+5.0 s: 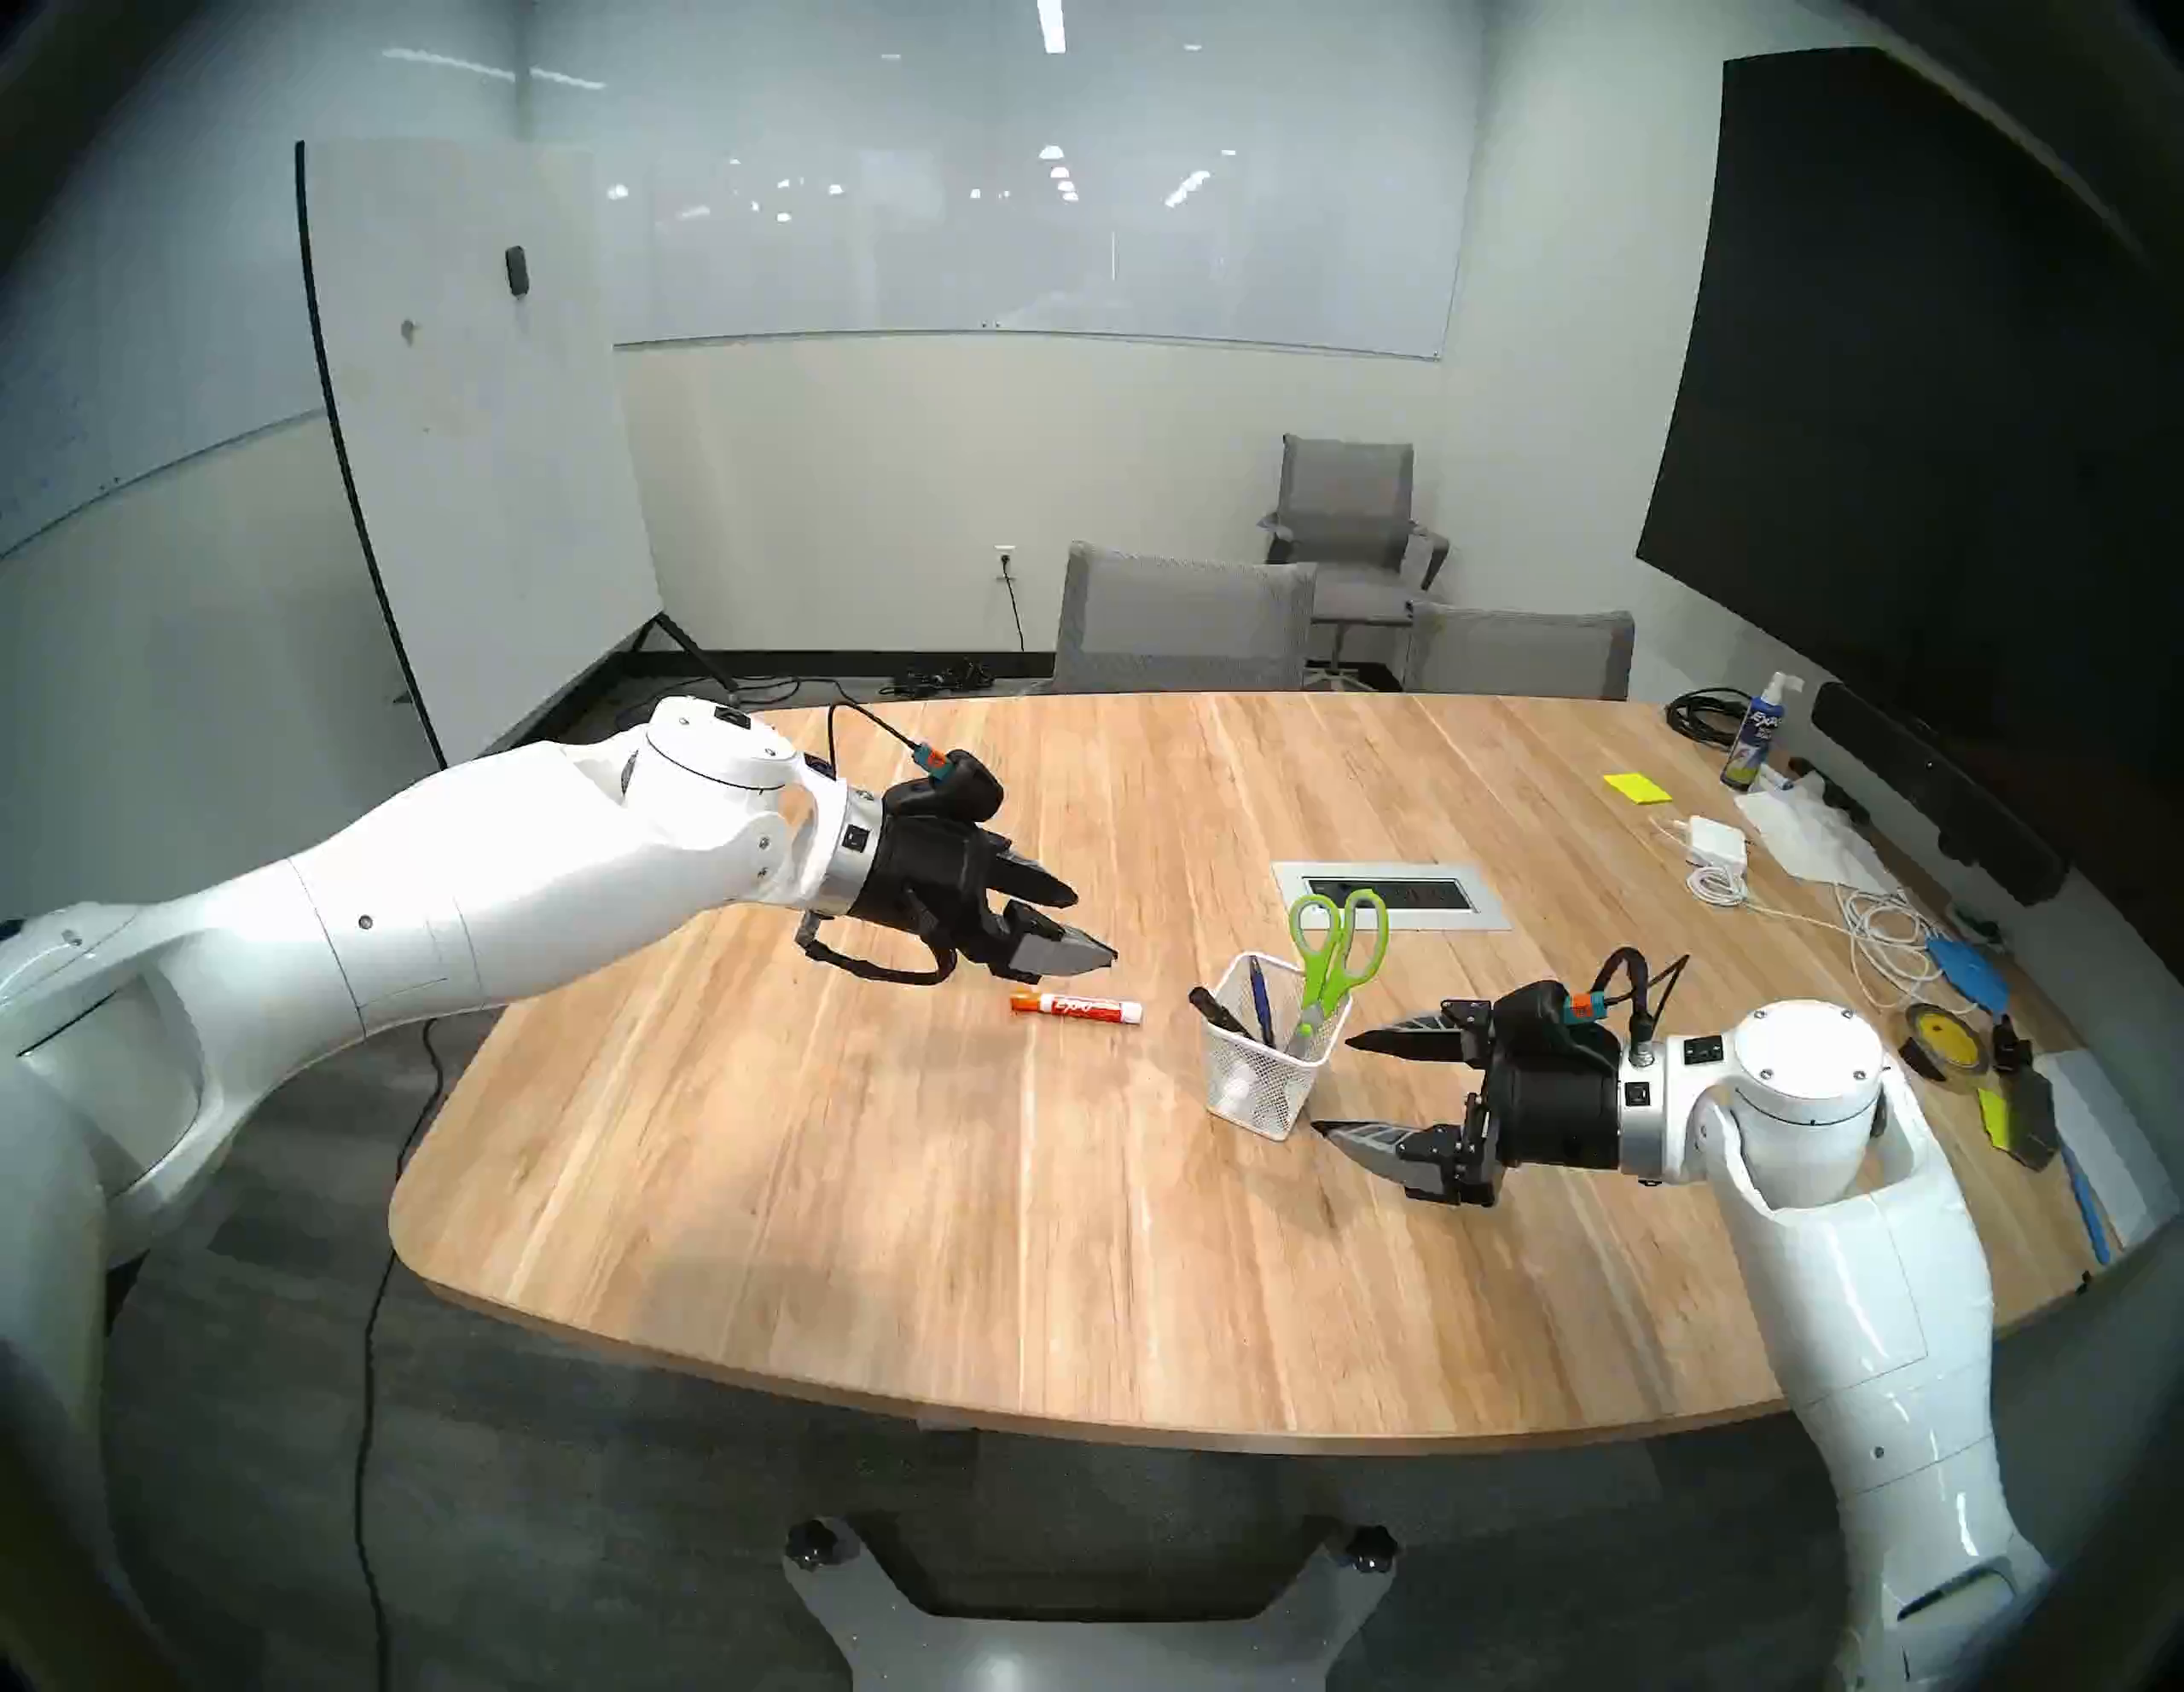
robot's left gripper: (1080, 898)/(1115, 950) (1108, 929)/(1136, 987) (1101, 958)/(1122, 1013) (1102, 961)/(1125, 1011) (1092, 990)/(1117, 1037) (1090, 985)/(1117, 1031) (1069, 983)/(1098, 1029) stops

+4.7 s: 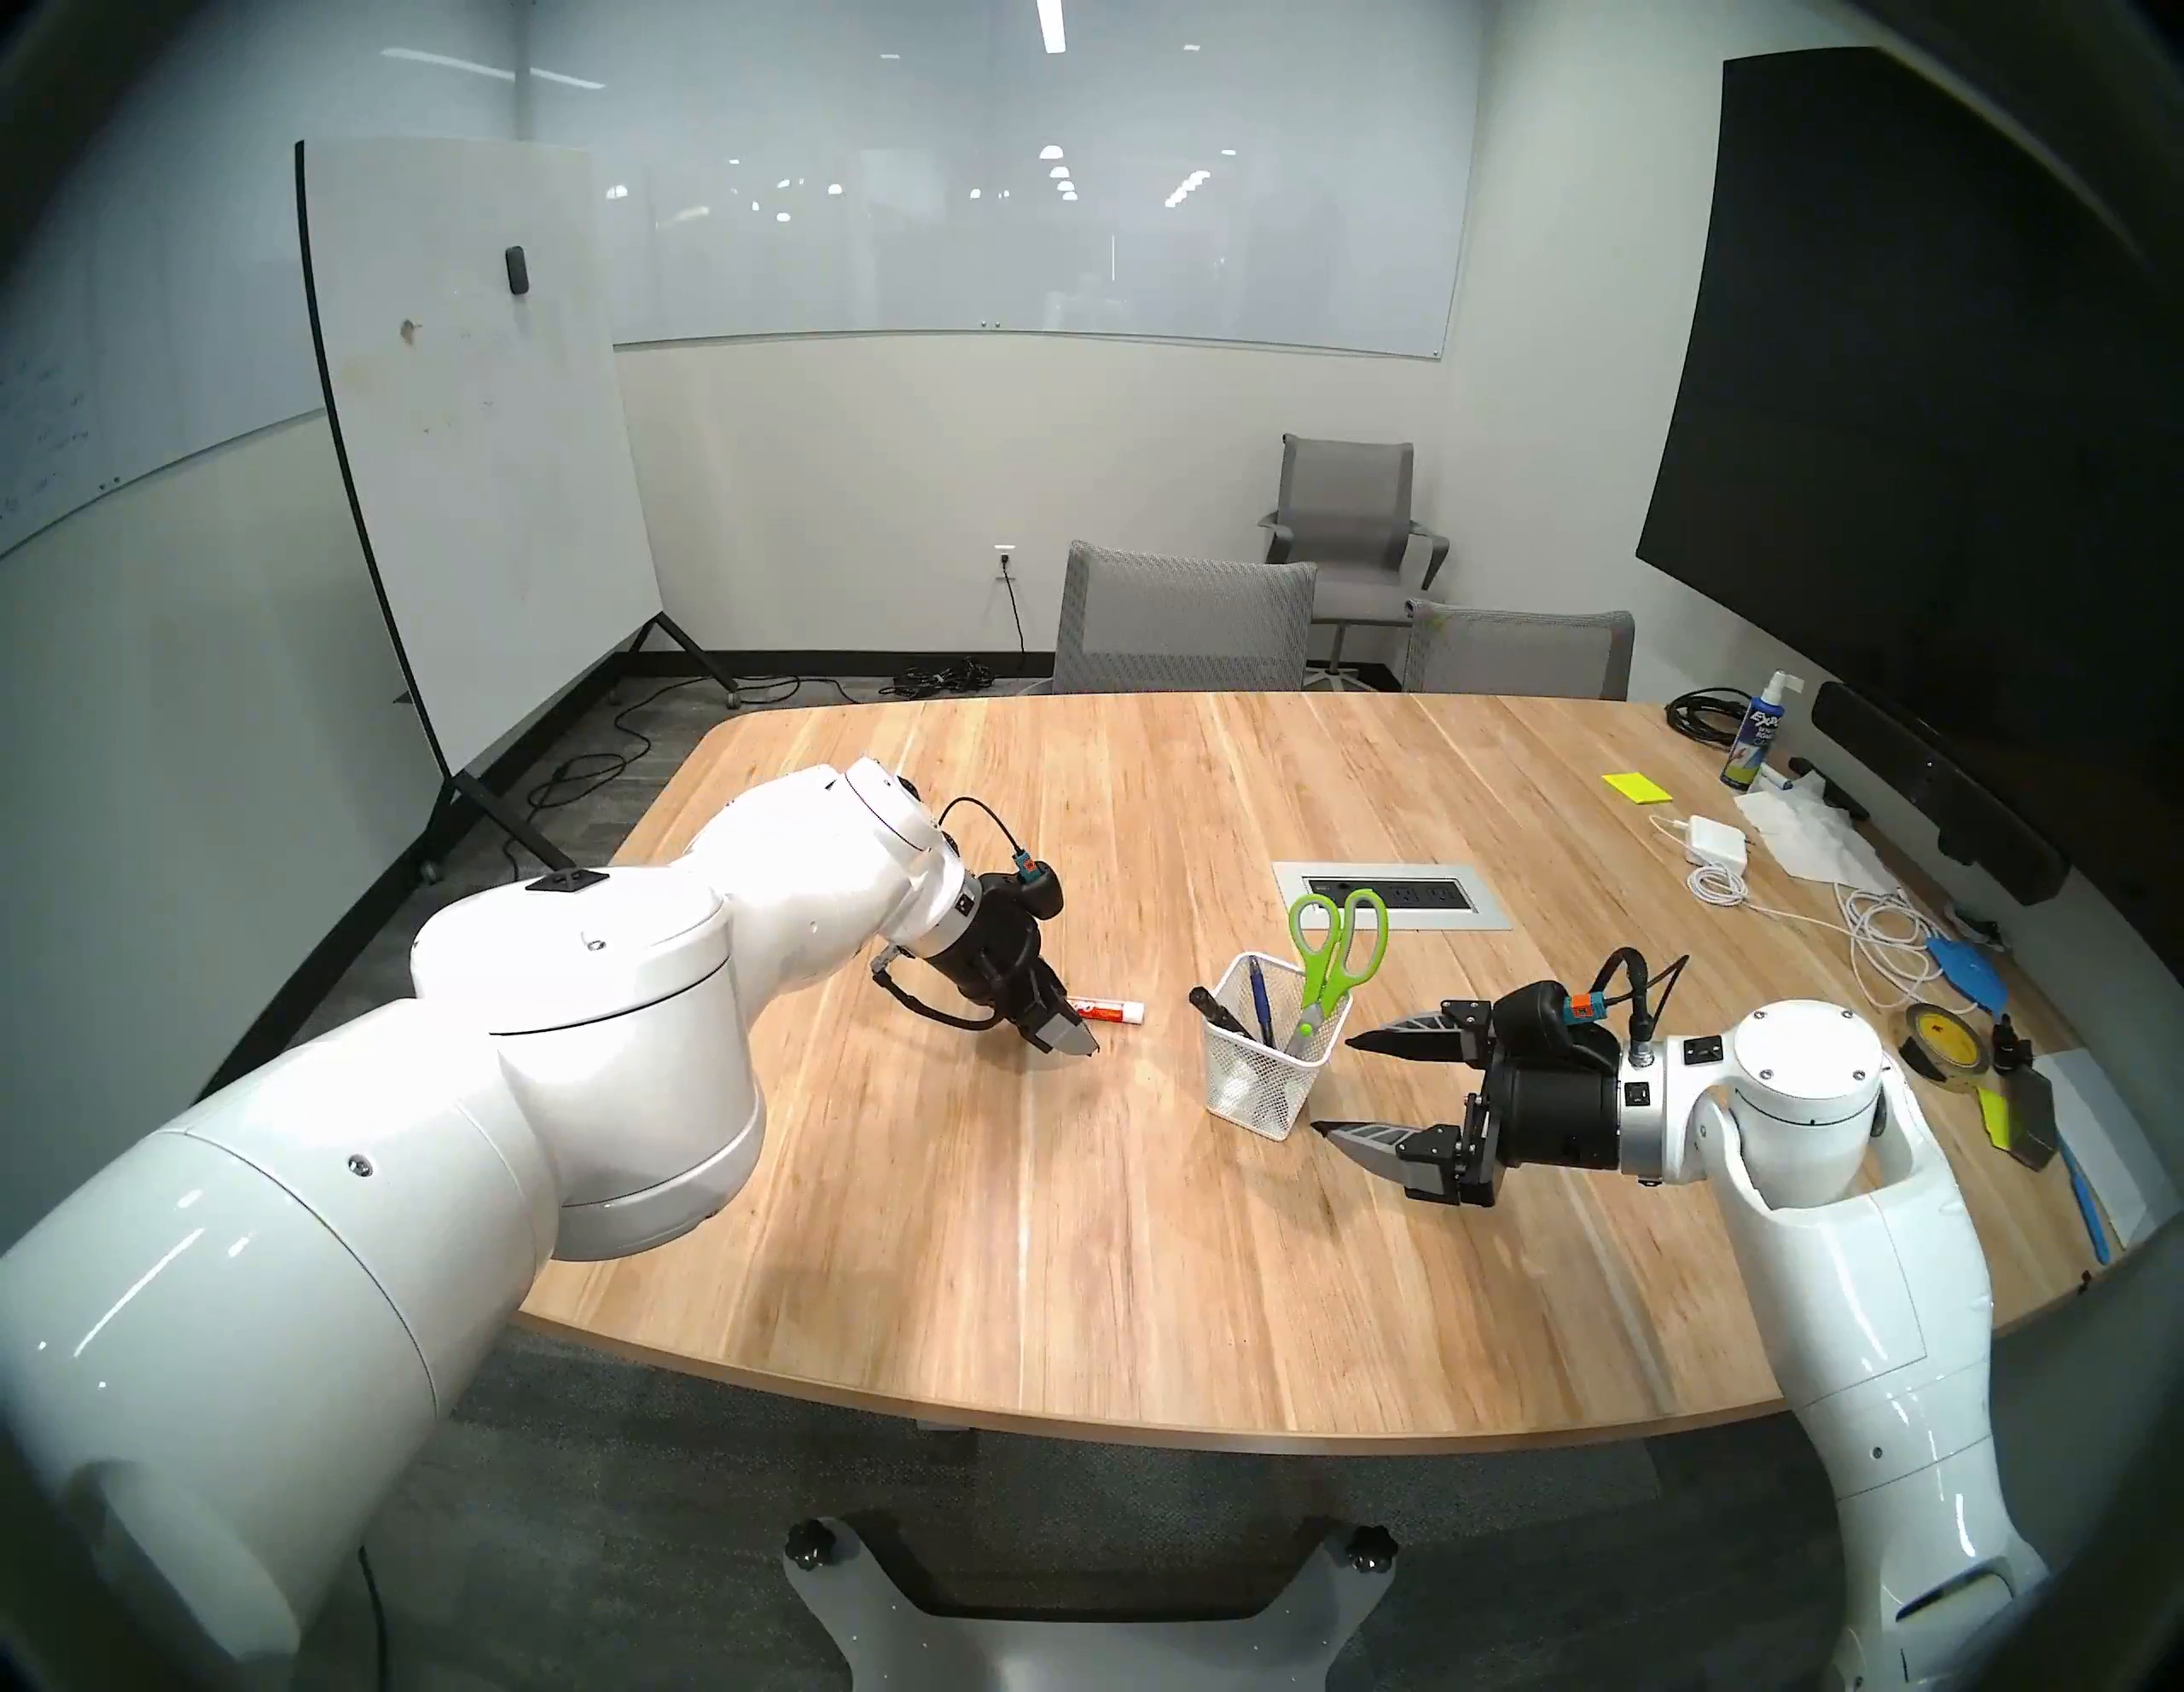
robot's left gripper: (1066, 993)/(1097, 1043) (1069, 993)/(1101, 1043) (1078, 1023)/(1093, 1046) (1105, 1013)/(1124, 1046) (1095, 995)/(1115, 1031) (1065, 982)/(1094, 1030) (1064, 969)/(1095, 1020) stops

